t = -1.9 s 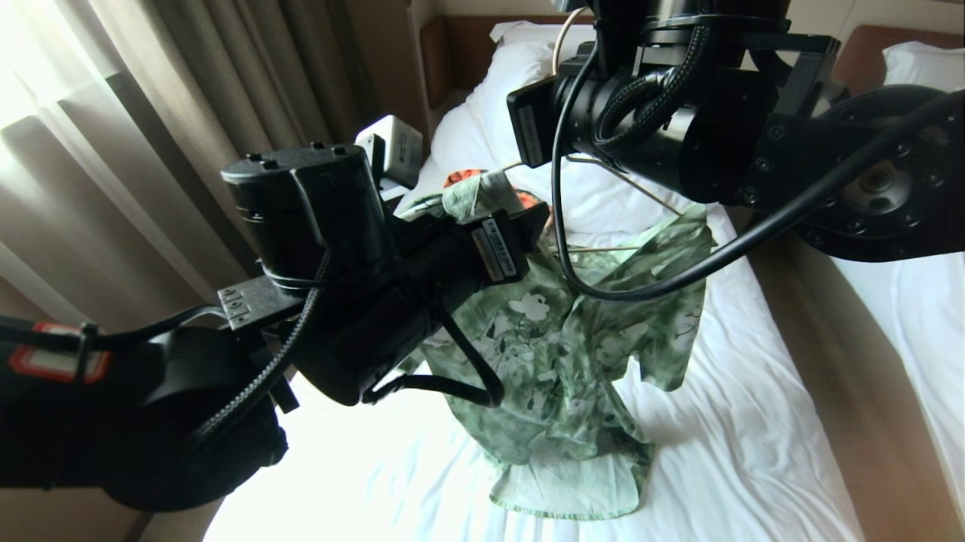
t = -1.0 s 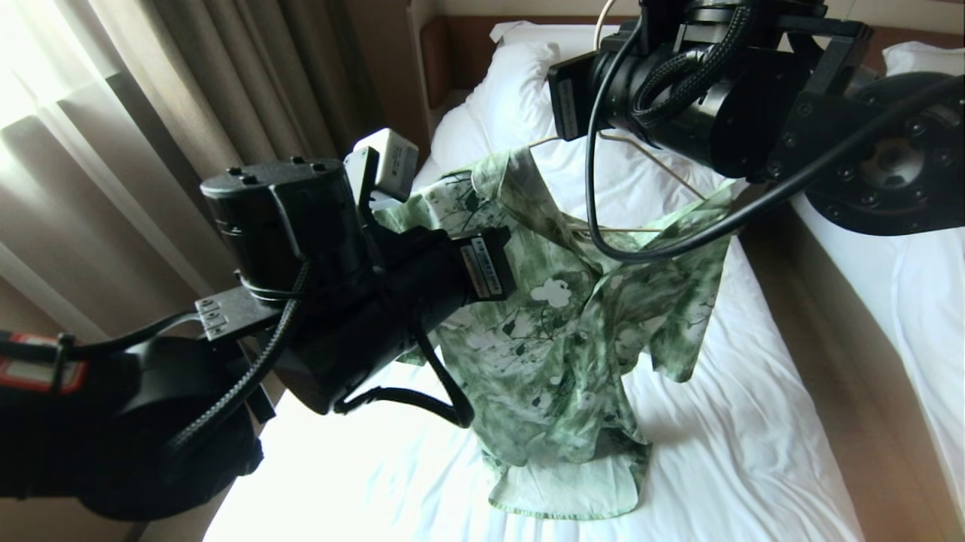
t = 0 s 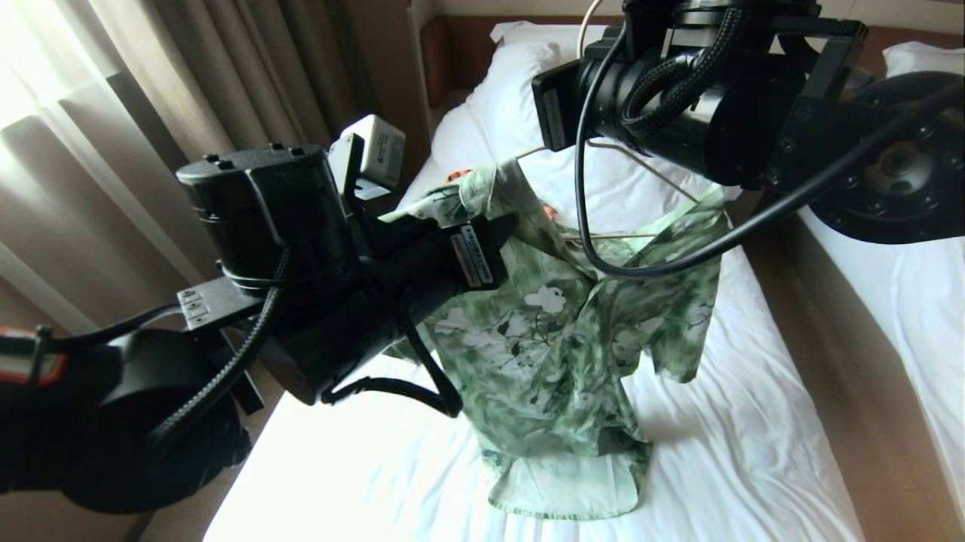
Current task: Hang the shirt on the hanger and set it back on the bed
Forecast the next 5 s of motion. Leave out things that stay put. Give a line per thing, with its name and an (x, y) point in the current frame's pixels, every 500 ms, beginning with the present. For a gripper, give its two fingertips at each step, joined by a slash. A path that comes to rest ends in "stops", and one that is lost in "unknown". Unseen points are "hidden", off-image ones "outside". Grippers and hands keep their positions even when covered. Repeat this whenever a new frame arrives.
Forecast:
green floral shirt: (558, 334) (548, 342) (539, 347) (530, 352) (521, 348) (529, 341) (549, 331) (555, 331) (561, 330) (565, 326) (569, 323)
thin cream wire hanger: (570, 164) (551, 174) (535, 182) (522, 188) (526, 186) (548, 176) (581, 158) (585, 159) (591, 155) (601, 154) (612, 152)
robot's left gripper: (483, 226)/(513, 221) (466, 228)/(530, 217) (475, 224)/(556, 210) (483, 234)/(563, 223) (504, 222)/(509, 221) (486, 203)/(487, 203) (515, 231)/(517, 230) (541, 268)/(543, 268) (529, 270)/(550, 270) (450, 231)/(507, 234) (386, 223)/(403, 225)
robot's right gripper: (544, 64)/(551, 62) (516, 72)/(524, 69) (500, 83)/(507, 81) (485, 88)/(492, 85) (482, 88)/(489, 86) (526, 77)/(533, 75) (562, 49)/(569, 47) (566, 48)/(573, 45) (570, 47)/(577, 45) (587, 40)/(594, 38) (605, 38)/(612, 36)

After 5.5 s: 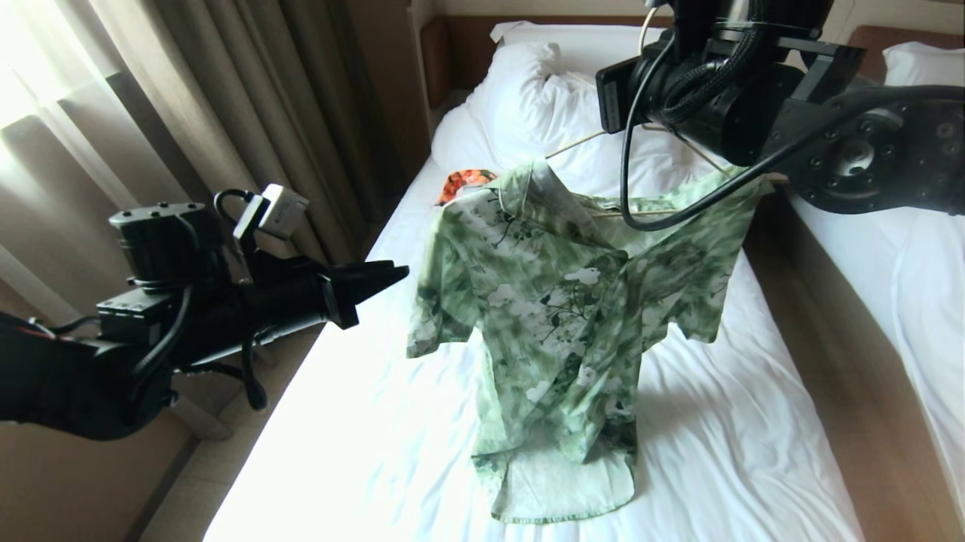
green floral shirt: (573, 319) (570, 321) (566, 324) (566, 324) (573, 322) (583, 320) (587, 317) (575, 302) (569, 290) (571, 265) (572, 240)
thin cream wire hanger: (621, 151) (613, 155) (605, 158) (604, 159) (615, 152) (628, 148) (632, 142) (625, 119) (615, 101) (622, 76) (630, 52)
robot's left gripper: (392, 266)/(406, 273) (404, 280)/(439, 300) (410, 278)/(440, 292) (424, 293)/(425, 293) (421, 303)/(422, 303) (426, 307)/(427, 307) (395, 290)/(425, 301) (323, 268)/(337, 272) (285, 270)/(286, 270) (291, 276)/(292, 276) (292, 275)/(293, 275)
robot's right gripper: (608, 58)/(614, 56) (598, 70)/(604, 68) (586, 70)/(592, 67) (589, 66)/(596, 64) (605, 56)/(611, 54) (622, 53)/(628, 51) (620, 54)/(627, 52) (624, 18)/(630, 16) outside outside outside

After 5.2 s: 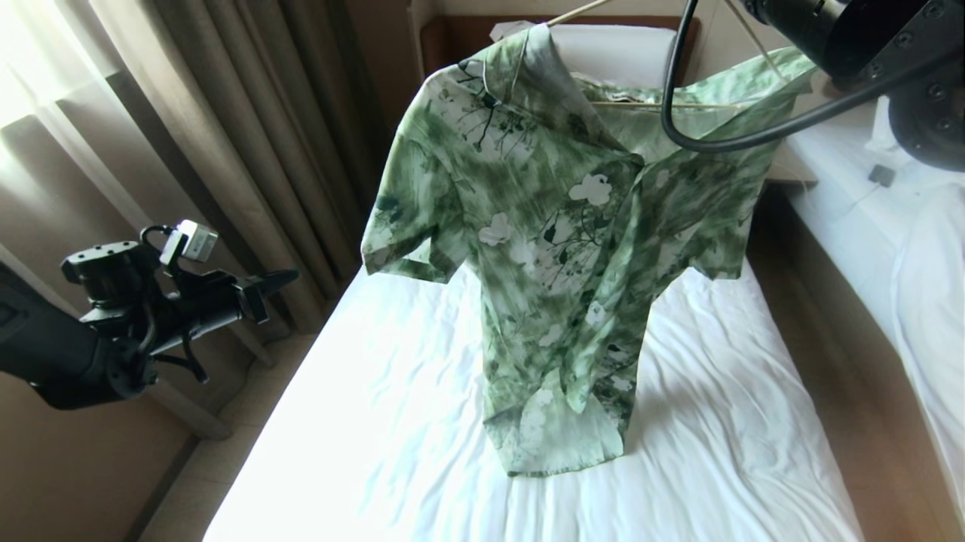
green floral shirt: (573, 230) (579, 224) (575, 224) (574, 226) (582, 255) (571, 291) (546, 325) (535, 332) (530, 334) (526, 336) (522, 338)
thin cream wire hanger: (633, 42) (645, 35) (641, 35) (637, 37) (630, 80) (604, 143) (569, 207) (554, 219) (544, 223) (535, 226) (526, 230)
robot's left gripper: (295, 274)/(296, 274) (300, 272)/(301, 272) (301, 270)/(302, 270) (303, 269)/(303, 269) (326, 251)/(326, 251) (410, 254)/(411, 254) (446, 264)/(448, 264) (437, 265)/(469, 262) (434, 259)/(479, 256) (445, 260)/(495, 259) (448, 256)/(483, 256)
robot's right gripper: outside outside outside outside outside (598, 52)/(604, 50) (562, 123)/(568, 121) (551, 135)/(556, 133) (535, 143)/(540, 141) (523, 142)/(529, 140) (509, 147)/(515, 146)

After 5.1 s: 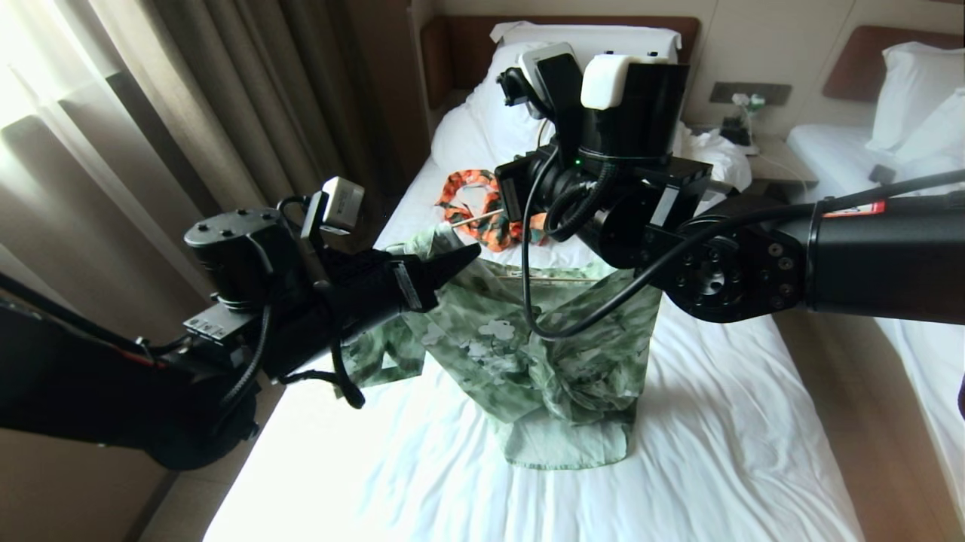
green floral shirt: (522, 339) (515, 337) (508, 324) (503, 306) (513, 310) (524, 315) (536, 324) (546, 332) (557, 346) (568, 363) (567, 383)
thin cream wire hanger: (525, 230) (522, 228) (522, 218) (524, 206) (532, 206) (536, 206) (538, 209) (541, 212) (541, 220) (538, 231) (535, 250)
robot's left gripper: (447, 252)/(478, 251) (451, 242)/(452, 242) (399, 209)/(400, 209) (352, 188)/(353, 187) (353, 189)/(354, 188) (374, 210)/(375, 210) (411, 252)/(411, 252) (423, 275)/(424, 275) (411, 276)/(437, 276) (404, 255)/(405, 254) (346, 218)/(347, 218)
robot's right gripper: (509, 148)/(515, 146) (505, 151)/(511, 149) (541, 139)/(546, 137) (564, 136)/(569, 135) (558, 149)/(563, 148) (557, 143)/(562, 141) (555, 137)/(561, 135) (556, 139)/(562, 138) (552, 146)/(557, 144) (546, 167)/(551, 165) (555, 170)/(559, 171)

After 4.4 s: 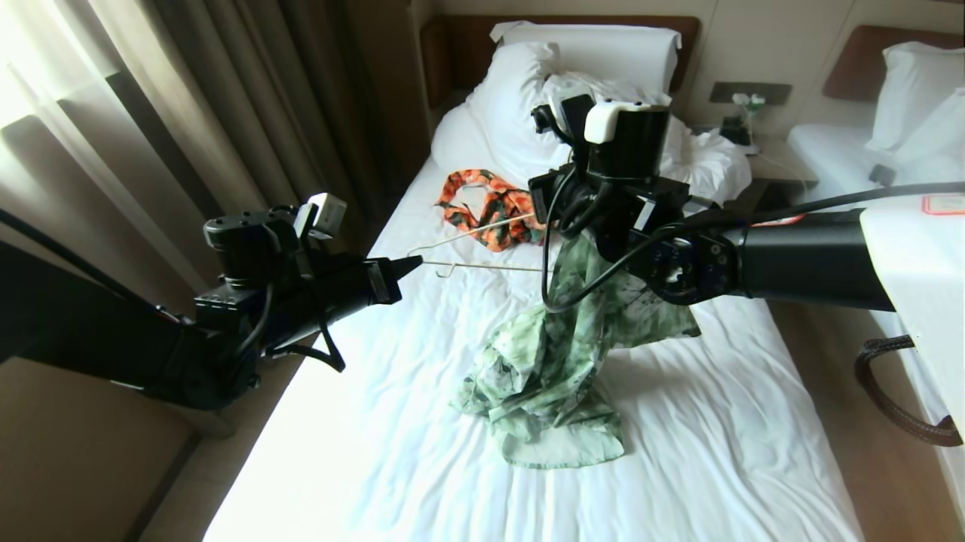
green floral shirt: (568, 358) (566, 381) (573, 390) stops
thin cream wire hanger: (540, 229) (532, 241) (546, 285) (594, 379) (587, 391) stops
robot's left gripper: (413, 260)/(416, 260) (354, 223)/(355, 223) (338, 214)/(339, 214) (340, 210)/(341, 210) (339, 206)/(340, 206) (305, 172)/(306, 172) (214, 230)/(215, 230) outside outside outside outside
robot's right gripper: (547, 162)/(552, 161) (554, 169)/(559, 169) (564, 232)/(568, 232) (591, 315)/(594, 314) (588, 355)/(620, 343) (661, 345)/(664, 344) (802, 317)/(804, 317) outside outside outside outside

